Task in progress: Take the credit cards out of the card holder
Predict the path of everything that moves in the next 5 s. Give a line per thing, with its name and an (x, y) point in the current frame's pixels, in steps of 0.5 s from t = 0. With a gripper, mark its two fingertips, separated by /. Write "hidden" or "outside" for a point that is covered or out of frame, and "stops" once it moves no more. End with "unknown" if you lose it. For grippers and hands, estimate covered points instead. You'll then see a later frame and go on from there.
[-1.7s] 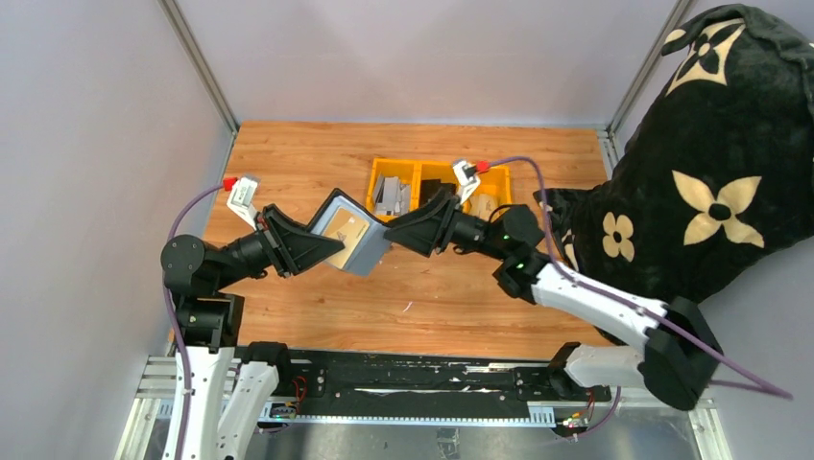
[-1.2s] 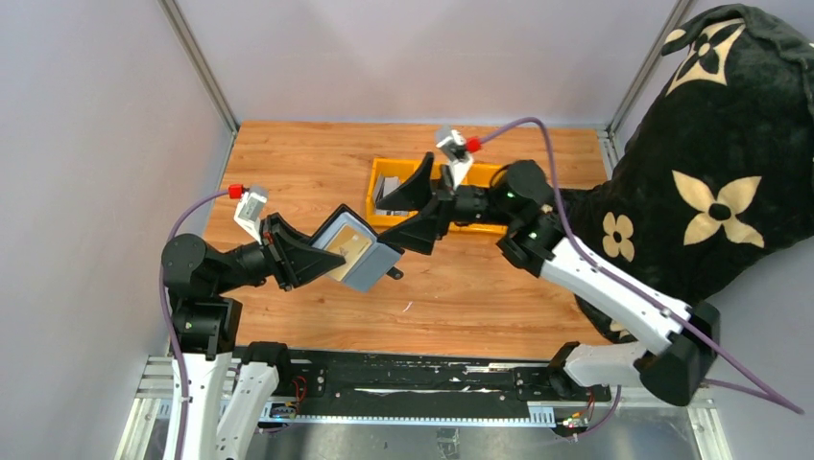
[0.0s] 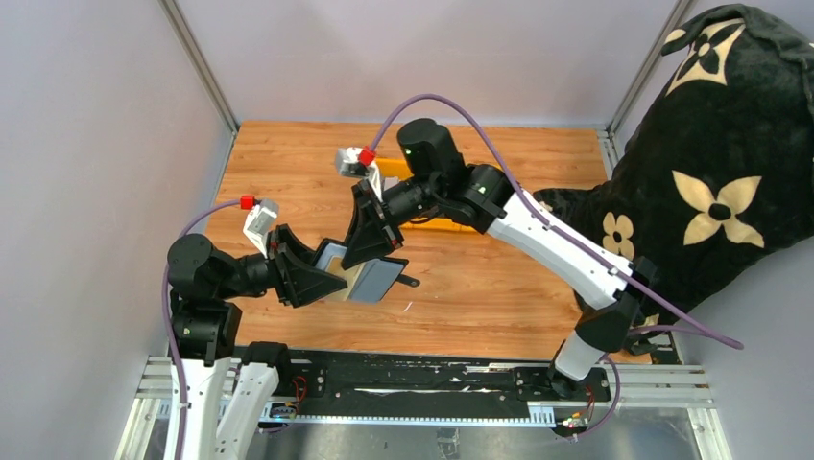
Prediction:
black card holder: (360, 271) (358, 279) (356, 274) (350, 260) (343, 247) stops
gold credit card: (345, 278) (341, 286) (340, 280) (338, 266) (337, 252) stops
robot's left gripper: (344, 265)/(347, 279) (346, 282)/(346, 289) (345, 265)/(347, 270) (341, 240)/(344, 242) (340, 240)/(343, 242) (341, 240)/(344, 242) (340, 239)/(343, 241) (340, 239)/(343, 242) (340, 237)/(342, 239) (338, 232)/(341, 235) (342, 239)/(345, 243)
robot's right gripper: (341, 264)/(340, 260) (336, 278)/(335, 274) (333, 261)/(331, 240) (375, 232)/(375, 217) (350, 254)/(348, 249) (350, 259)/(349, 254) (351, 257)/(350, 253) (354, 256)/(354, 251) (350, 250)/(351, 247) (345, 246)/(345, 245) (342, 253)/(342, 253)

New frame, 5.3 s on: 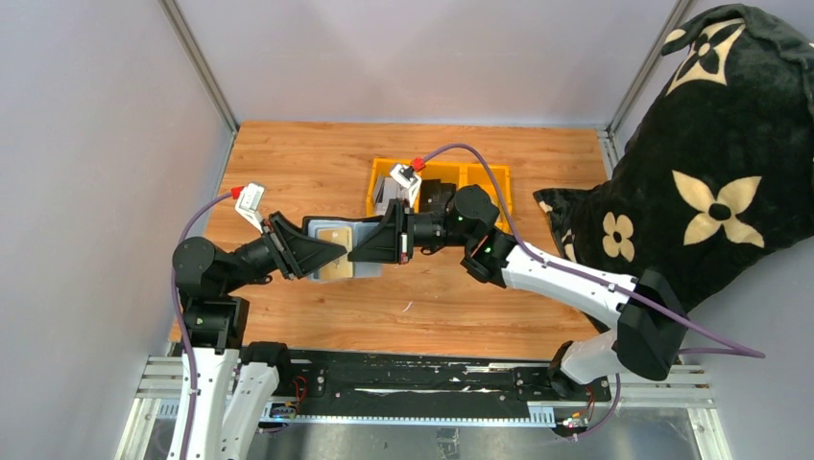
robot's right gripper: (348, 254)/(348, 254) (358, 256)/(358, 256) (364, 254)/(364, 252) (369, 255)/(367, 250) (355, 250)/(354, 247) (348, 250)/(348, 249) (345, 251)/(345, 251) (356, 252)/(356, 252) (365, 251)/(364, 249) (360, 247)/(358, 244) (350, 250)/(349, 248)

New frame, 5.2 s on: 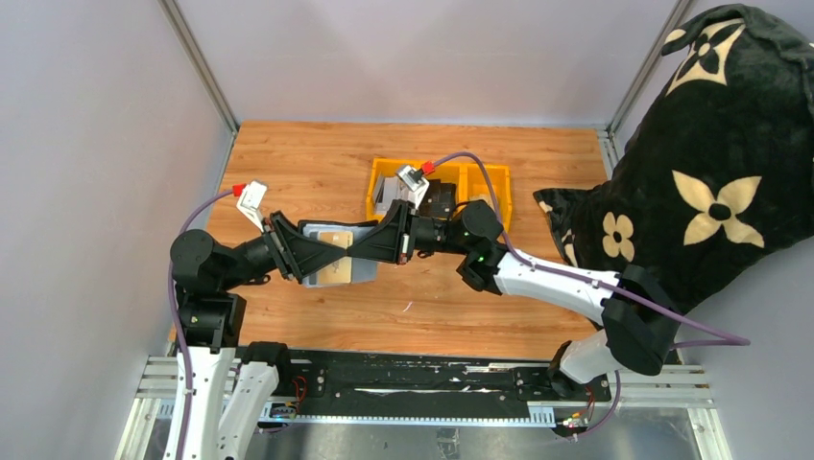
black card holder: (337, 253) (347, 259) (348, 260) (347, 258) (343, 255) (345, 255) (346, 253) (345, 255) (346, 261) (347, 264) (348, 272)
gold credit card: (334, 258) (347, 264) (353, 263) (358, 261) (356, 256) (386, 240) (439, 207) (484, 195) (484, 205) (483, 207) hidden
robot's left gripper: (344, 244)/(346, 248) (346, 248)/(347, 250) (347, 248)/(347, 251) (347, 248)/(347, 251) (344, 243)/(345, 245) (343, 243)/(344, 245) (343, 243)/(345, 245) (343, 245)/(346, 248) (344, 251)/(346, 254) (344, 255)/(347, 259) (346, 262)/(348, 266)
robot's right gripper: (345, 251)/(345, 251) (360, 256)/(360, 256) (365, 255)/(365, 255) (373, 255)/(373, 255) (363, 257)/(360, 253) (372, 250)/(372, 250) (434, 208)/(434, 208) (487, 195)/(487, 195) (484, 193)/(485, 193) (478, 175)/(498, 178) (372, 241)/(366, 219)

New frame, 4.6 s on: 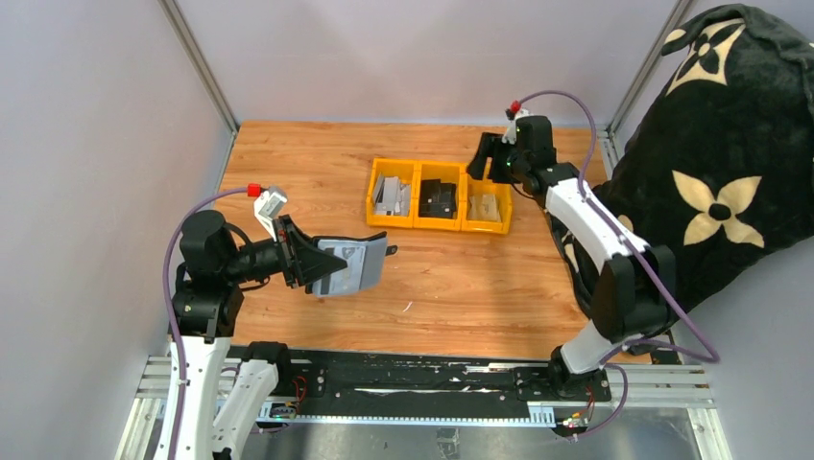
black card holder: (347, 264) (348, 273) (345, 277) (353, 264) (355, 252) (360, 269) (369, 285) (380, 287) stops
robot's left gripper: (345, 256)/(347, 260) (346, 263)/(348, 268) (344, 269)/(346, 275) (332, 248)/(346, 270) (345, 252)/(353, 266) (354, 254)/(360, 261) (356, 270)/(361, 277) (360, 267)/(371, 283) (318, 212)/(347, 233) (295, 237)/(328, 243) (284, 232)/(320, 235)
robot's right gripper: (465, 168)/(489, 171) (370, 254)/(360, 231) (366, 286)/(358, 271) (356, 261)/(356, 261) (348, 244)/(348, 243) (363, 267)/(364, 267) (368, 272)/(384, 270) (393, 257)/(415, 248) (497, 208)/(532, 212) (547, 232)/(584, 241) (564, 232)/(598, 247)

